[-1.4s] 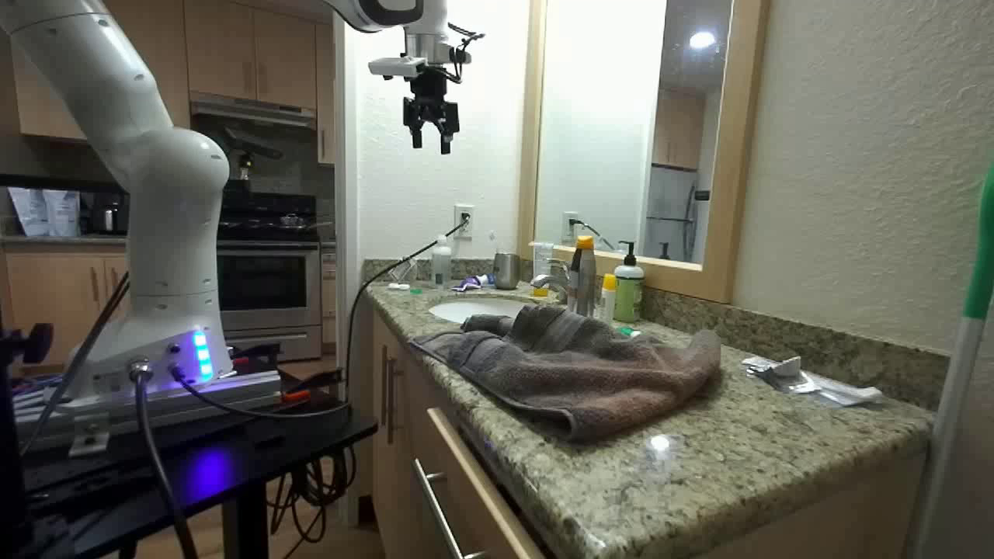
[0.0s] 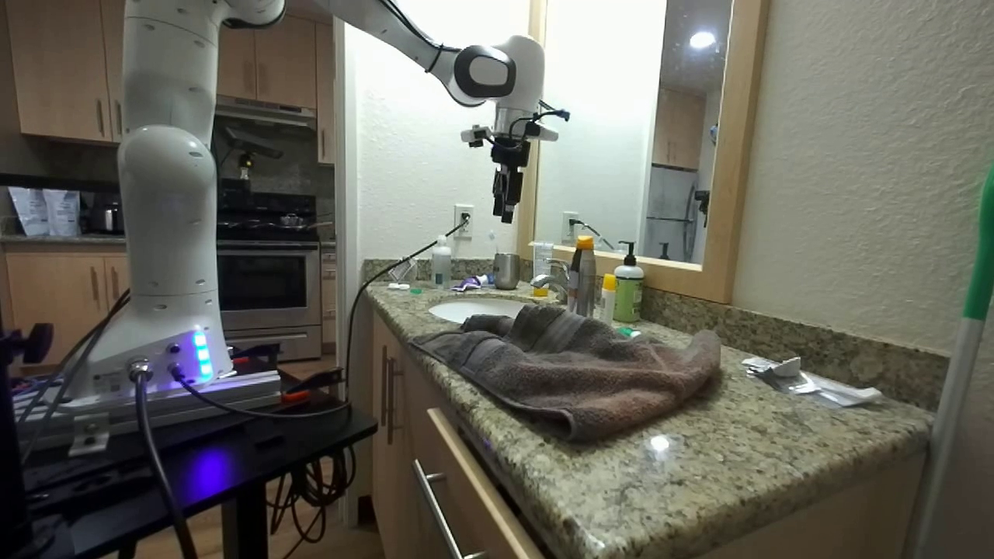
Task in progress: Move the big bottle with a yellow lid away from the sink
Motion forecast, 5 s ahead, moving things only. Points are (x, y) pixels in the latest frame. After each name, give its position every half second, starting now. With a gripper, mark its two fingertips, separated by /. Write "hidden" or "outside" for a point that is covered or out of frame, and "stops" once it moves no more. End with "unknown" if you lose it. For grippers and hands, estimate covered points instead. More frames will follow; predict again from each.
big silver bottle with yellow lid: (582, 279) (582, 279) (582, 279) (582, 279) (582, 279) (581, 279) (579, 279) (588, 261) (595, 227) (585, 228) (595, 245)
black robot gripper: (499, 214)/(506, 222) (522, 225)/(534, 229) (536, 234)/(553, 234) (547, 237)/(574, 239) (555, 248)/(590, 251) (561, 260)/(593, 262) (565, 263)/(591, 265) (576, 244)/(597, 244) (588, 203)/(606, 203) (582, 203)/(601, 204) (590, 220)/(612, 221)

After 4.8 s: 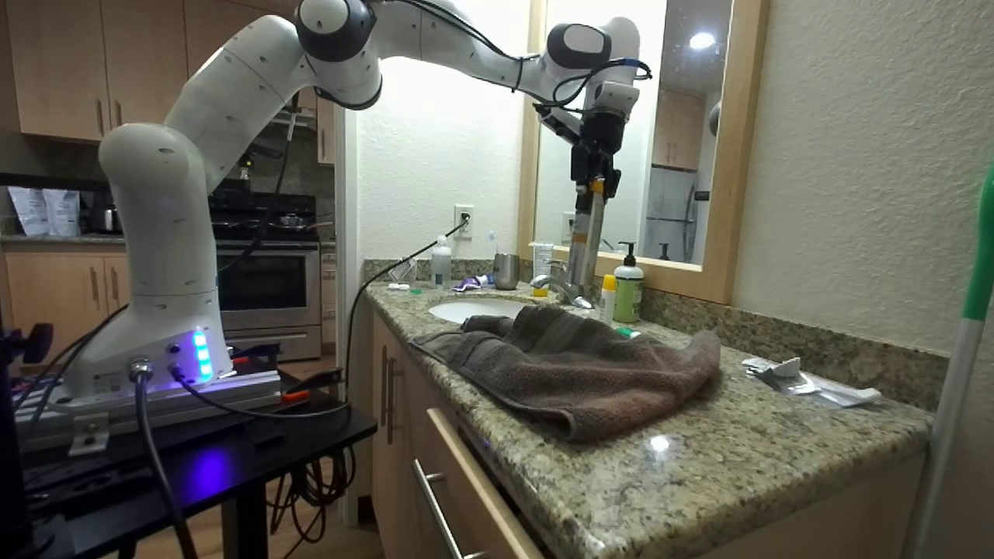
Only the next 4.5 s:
big silver bottle with yellow lid: (586, 236) (610, 259) (624, 272) (624, 272) (634, 280) (654, 276) (662, 288) (669, 299) stops
black robot gripper: (582, 211)/(603, 211) (601, 234)/(626, 236) (612, 246)/(641, 249) (612, 246)/(643, 249) (619, 255)/(649, 257) (637, 254)/(667, 254) (648, 264)/(676, 268) (656, 273)/(684, 282) (656, 270)/(692, 281) (662, 256)/(704, 264)

